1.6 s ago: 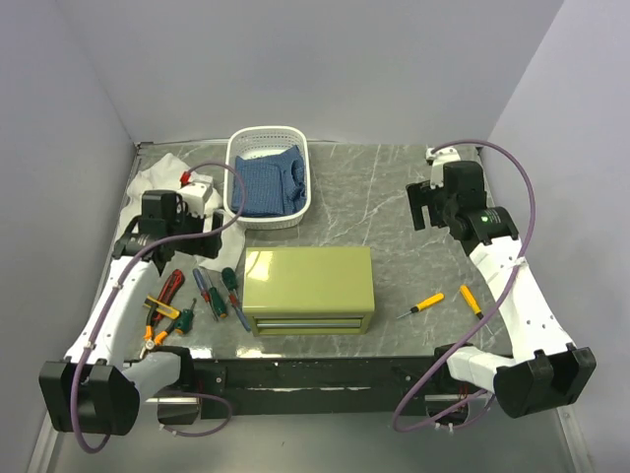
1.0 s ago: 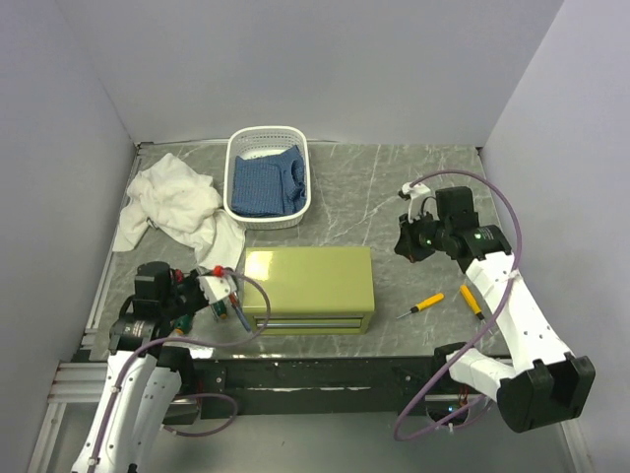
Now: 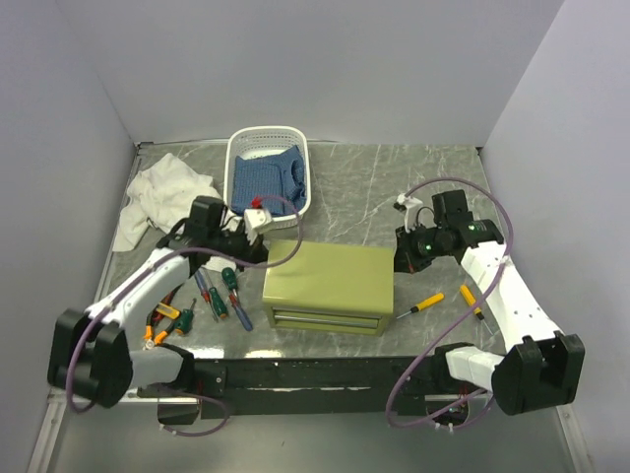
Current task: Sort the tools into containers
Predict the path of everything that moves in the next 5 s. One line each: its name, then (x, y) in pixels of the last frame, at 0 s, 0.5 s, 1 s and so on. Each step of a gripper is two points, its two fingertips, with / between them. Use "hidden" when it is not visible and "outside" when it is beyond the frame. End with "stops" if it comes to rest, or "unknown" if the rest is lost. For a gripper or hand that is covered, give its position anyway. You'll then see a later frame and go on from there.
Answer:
green metal drawer box: (329, 287) (338, 277) (344, 271) (345, 272) (352, 275) (353, 275) (359, 270) (374, 257) (378, 251) stops
robot's left gripper: (274, 258)/(274, 258) (308, 211)/(308, 211) (259, 206)/(259, 206) (280, 258)/(280, 258) (293, 249)/(293, 249) (287, 289)/(287, 289) (308, 279)/(308, 279) (338, 249)/(338, 249) (332, 215)/(333, 215) (344, 195)/(344, 195) (317, 219)/(317, 219)
robot's right gripper: (389, 268)/(389, 268) (401, 248)/(401, 248) (398, 223)/(398, 223) (396, 204)/(396, 204) (391, 224)/(391, 224) (388, 218)/(388, 218) (389, 238)/(389, 238) (402, 233)/(402, 233) stops

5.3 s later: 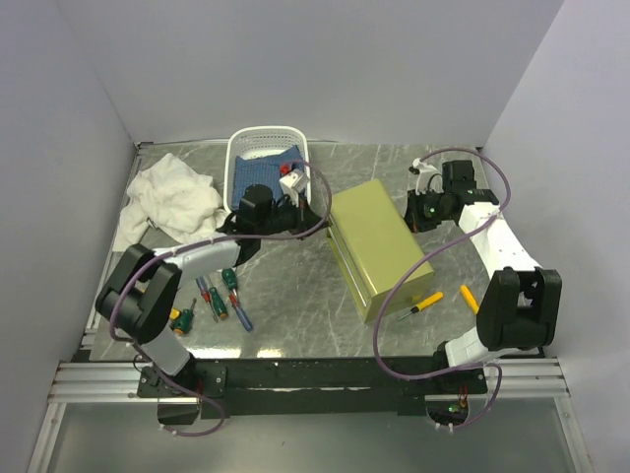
green metal drawer box: (378, 251) (383, 247) (384, 246) (384, 246) (386, 246) (389, 244) (384, 244) (373, 244) stops
robot's left gripper: (328, 223)/(328, 223) (341, 204)/(341, 204) (321, 202)/(329, 202) (332, 226)/(335, 220) (349, 232)/(351, 226) (356, 225)/(356, 223) (338, 226)/(339, 225) (311, 230)/(311, 229) (296, 224)/(301, 224) (267, 202)/(279, 205) (250, 151)/(266, 159)
robot's right gripper: (400, 228)/(400, 228) (406, 228)/(406, 228) (414, 201)/(423, 199) (381, 204)/(388, 201) (375, 207)/(382, 205) (369, 208)/(375, 205) (367, 205)/(374, 202) (369, 205)/(375, 201) (402, 201)/(412, 197) (443, 289)/(454, 274) (464, 289)/(479, 278)

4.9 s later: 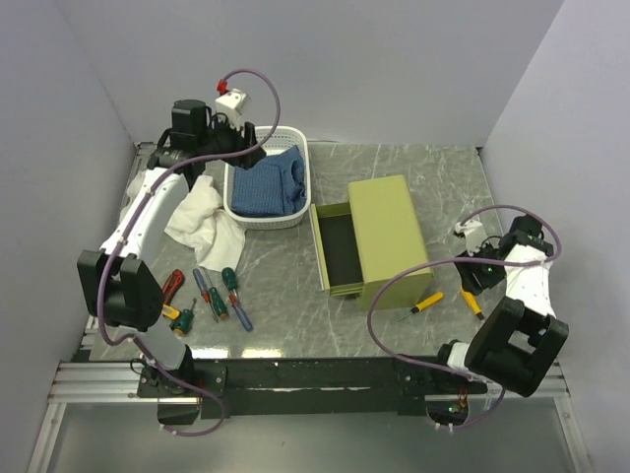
yellow screwdriver: (474, 305) (474, 305) (476, 302) (418, 250) (365, 216) (343, 242) (332, 250) stops
robot's left gripper: (251, 146)/(266, 154) (254, 161)/(269, 169) (248, 165)/(263, 173) (214, 165)/(235, 170) (178, 191)/(199, 186) (175, 198)/(197, 193) (181, 185)/(202, 184) (186, 177)/(205, 178) (189, 188)/(208, 189) (184, 210)/(202, 210) (162, 240)/(182, 239)
robot's right gripper: (463, 288)/(478, 277) (465, 302)/(477, 296) (473, 302)/(476, 301) (457, 180)/(462, 177) (363, 215)/(367, 215) (340, 224)/(351, 225) (392, 196)/(409, 193) (459, 292)/(474, 276) (449, 320)/(452, 297) (441, 313)/(443, 294) (441, 305)/(443, 287)

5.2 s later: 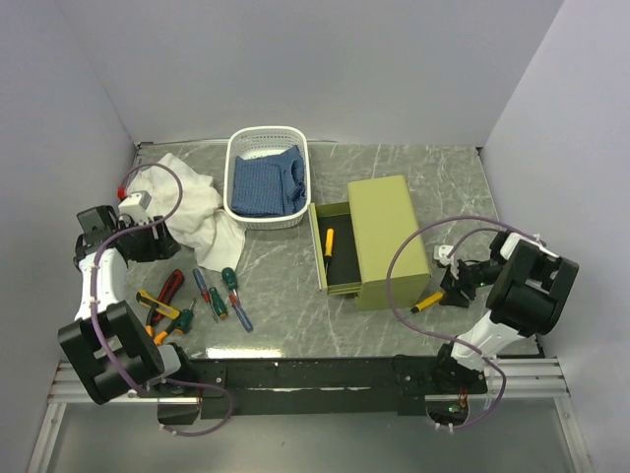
yellow screwdriver: (422, 305) (421, 305) (444, 304) (447, 309) (449, 303) (481, 277) (446, 188) (385, 171) (347, 212) (340, 235) (337, 242)
robot's left gripper: (160, 248)/(180, 246) (157, 248)/(177, 246) (158, 240)/(177, 238) (160, 239)/(179, 237) (160, 240)/(179, 238) (166, 224)/(182, 222) (178, 193)/(194, 194) (182, 187)/(199, 191) (182, 199)/(200, 202) (196, 198)/(211, 200) (217, 210)/(233, 208)
robot's right gripper: (439, 302)/(440, 287) (440, 301)/(440, 294) (465, 303)/(465, 298) (465, 309)/(468, 294) (464, 310)/(465, 303) (505, 289)/(507, 283) (470, 198)/(476, 193) (378, 197)/(383, 197) (346, 231)/(351, 232) (336, 232)/(354, 236) (357, 208)/(379, 205)

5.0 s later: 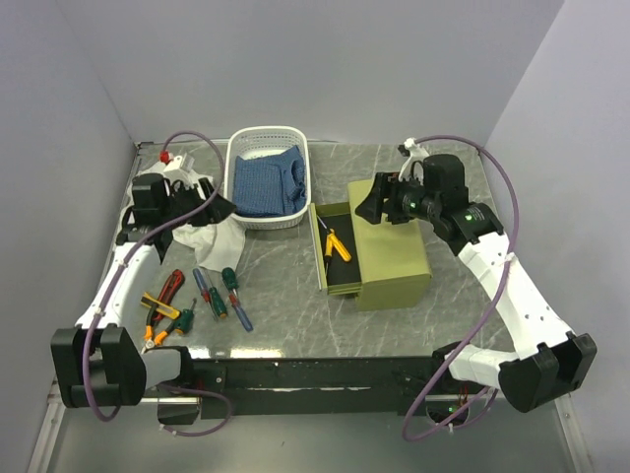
stubby green screwdriver: (231, 283) (231, 283) (232, 283) (237, 266) (290, 223) (324, 236) (340, 253) stops
blue and red screwdriver: (237, 308) (237, 308) (236, 308) (235, 304) (235, 304) (235, 304) (235, 304) (235, 304) (237, 304) (256, 294) (300, 202)
robot's left gripper: (220, 208)/(235, 206) (218, 265)/(234, 257) (222, 281)/(236, 272) (232, 262)/(240, 258) (288, 214)/(293, 215) (327, 224)/(331, 225) (297, 209)/(311, 214) (237, 279)/(256, 279) (230, 283)/(248, 279) (254, 289)/(254, 289) (302, 182)/(302, 182)
robot's right gripper: (356, 209)/(378, 207) (382, 182)/(409, 183) (393, 180)/(419, 185) (398, 182)/(423, 187) (407, 180)/(432, 187) (407, 188)/(432, 194) (407, 192)/(432, 199) (407, 195)/(431, 202) (409, 195)/(434, 203) stops

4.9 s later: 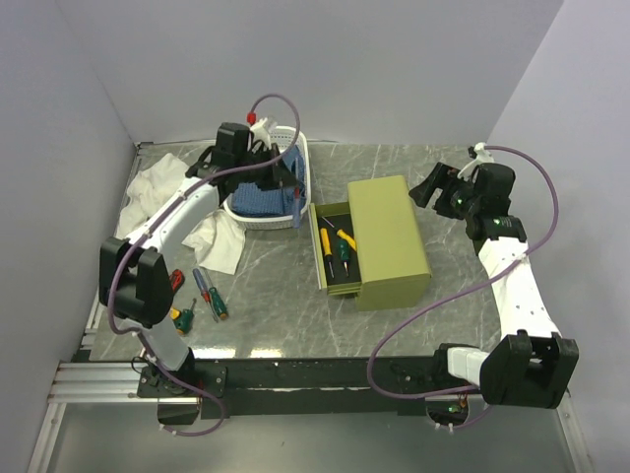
blue and red screwdriver: (296, 200) (328, 215) (331, 240) (332, 251) stops
green screwdriver with orange cap: (216, 298) (216, 298) (216, 298) (216, 298) (216, 298) (219, 298) (292, 216) (328, 229) hidden hidden hidden
robot's left gripper: (299, 184)/(300, 184) (333, 198)/(333, 198) (323, 208)/(333, 206) (232, 258)/(252, 254) (212, 285)/(228, 278) (220, 299)/(224, 297) (292, 210)/(294, 209) (332, 230)/(334, 229) (319, 239)/(328, 233) (216, 255)/(237, 245) (185, 284)/(207, 273)
robot's right gripper: (412, 191)/(436, 199) (412, 195)/(437, 203) (412, 196)/(436, 204) (412, 195)/(435, 203) (412, 195)/(435, 204) (411, 196)/(435, 204) (412, 196)/(435, 204) (412, 197)/(436, 205) (412, 198)/(436, 206) (410, 205)/(433, 214) (409, 204)/(432, 213)

